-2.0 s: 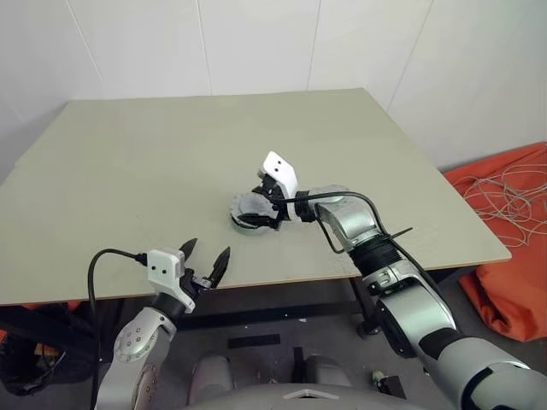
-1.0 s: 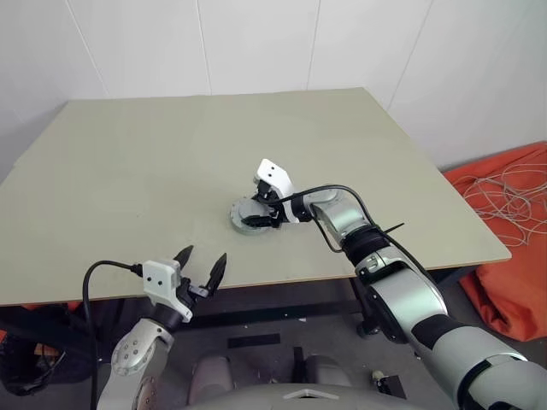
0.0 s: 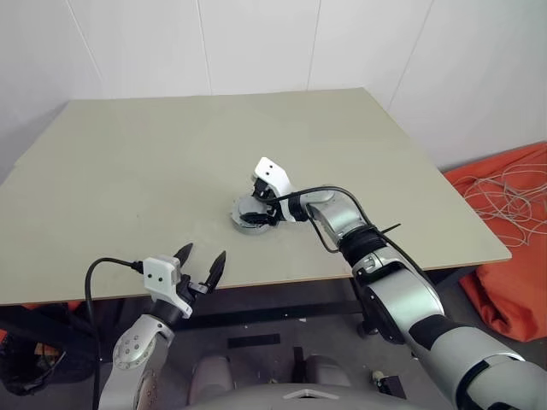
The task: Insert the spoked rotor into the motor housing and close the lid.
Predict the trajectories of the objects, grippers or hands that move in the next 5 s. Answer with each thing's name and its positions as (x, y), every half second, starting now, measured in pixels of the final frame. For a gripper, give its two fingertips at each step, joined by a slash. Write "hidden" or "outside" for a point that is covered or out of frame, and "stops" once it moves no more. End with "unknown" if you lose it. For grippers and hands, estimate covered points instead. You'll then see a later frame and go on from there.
left gripper: (193, 243)/(226, 250) (193, 242)/(226, 250) (196, 241)/(226, 248) (209, 226)/(229, 229) (222, 211)/(231, 210) (235, 202)/(237, 199) (246, 207)/(249, 204) (249, 208)/(251, 205) (250, 208)/(252, 205) (251, 208)/(254, 205) (256, 208)/(258, 205)
right gripper: (239, 217)/(250, 197) (241, 218)/(251, 197) (242, 220)/(252, 197) (241, 220)/(251, 198) (240, 220)/(249, 199) (239, 220)/(249, 199) (238, 220)/(248, 200) (235, 225)/(246, 201) (246, 221)/(260, 196) (277, 213)/(295, 194) (269, 195)/(290, 203)

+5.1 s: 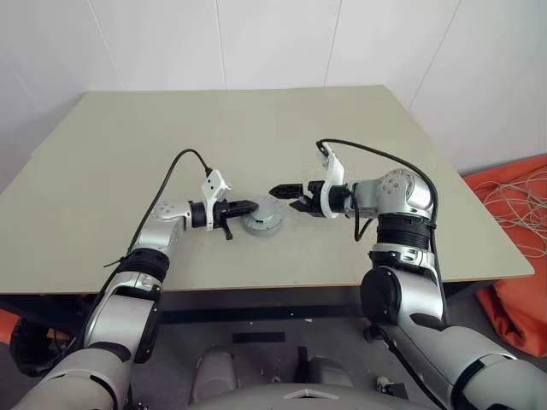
gray round lid: (262, 212) (262, 212) (261, 212) (258, 212) (254, 212) (251, 209) (249, 207) (253, 203) (245, 196) (239, 186) (231, 188)
gray motor housing: (262, 217) (262, 217) (261, 217) (258, 217) (254, 217) (252, 214) (250, 211) (254, 208) (246, 201) (240, 190) (232, 192)
left gripper: (256, 208)/(259, 205) (256, 208)/(258, 205) (256, 208)/(258, 205) (257, 208)/(259, 206) (257, 207)/(260, 204) (255, 202)/(258, 199) (253, 196)/(256, 193) (226, 211)/(228, 205) (216, 228)/(217, 214) (225, 216)/(215, 196) (230, 208)/(221, 183)
right gripper: (268, 192)/(289, 204) (273, 202)/(293, 218) (266, 200)/(282, 222) (261, 199)/(277, 224) (255, 203)/(271, 228) (258, 205)/(269, 223) (260, 207)/(267, 218) (261, 204)/(268, 215) (253, 198)/(261, 209) (249, 187)/(258, 199) (242, 189)/(252, 201)

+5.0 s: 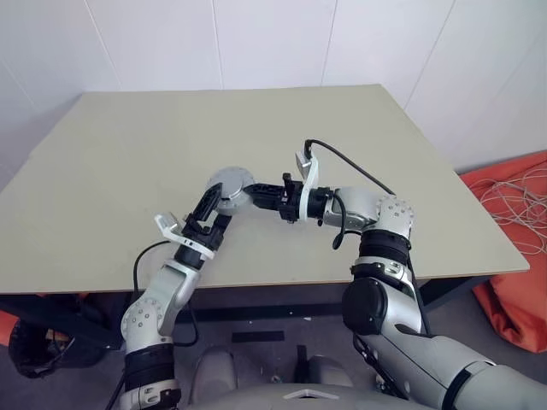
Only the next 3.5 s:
gray round lid: (231, 188) (228, 191) (221, 194) (195, 196) (142, 202) (137, 217) (135, 220) (131, 224)
gray motor housing: (232, 192) (229, 195) (222, 198) (196, 200) (142, 205) (137, 220) (136, 223) (132, 227)
left gripper: (231, 208)/(221, 182) (227, 203)/(221, 184) (219, 202)/(216, 188) (193, 204)/(190, 189) (142, 208)/(137, 194) (137, 222)/(130, 206) (134, 231)/(126, 204) (122, 253)/(117, 231)
right gripper: (242, 189)/(251, 202) (239, 191)/(248, 205) (239, 188)/(249, 207) (248, 174)/(260, 201) (247, 182)/(258, 208) (244, 184)/(256, 209) stops

